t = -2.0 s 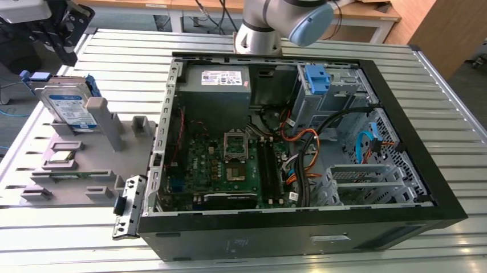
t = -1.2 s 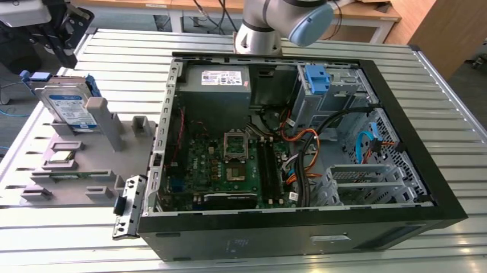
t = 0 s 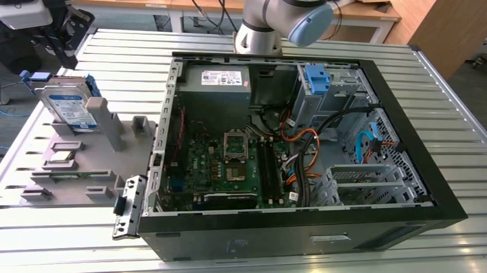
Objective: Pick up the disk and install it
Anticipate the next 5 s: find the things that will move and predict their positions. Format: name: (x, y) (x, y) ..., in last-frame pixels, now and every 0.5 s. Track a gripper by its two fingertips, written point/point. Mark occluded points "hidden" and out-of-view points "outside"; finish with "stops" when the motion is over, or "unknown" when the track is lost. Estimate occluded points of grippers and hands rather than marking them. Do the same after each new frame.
gripper: (74, 73)/(74, 73) (74, 73)/(73, 73) (72, 73)/(71, 73) (68, 73)/(68, 73) (65, 73)/(65, 73) (62, 73)/(61, 73) (59, 72)/(59, 72) (58, 74)/(58, 74) stops

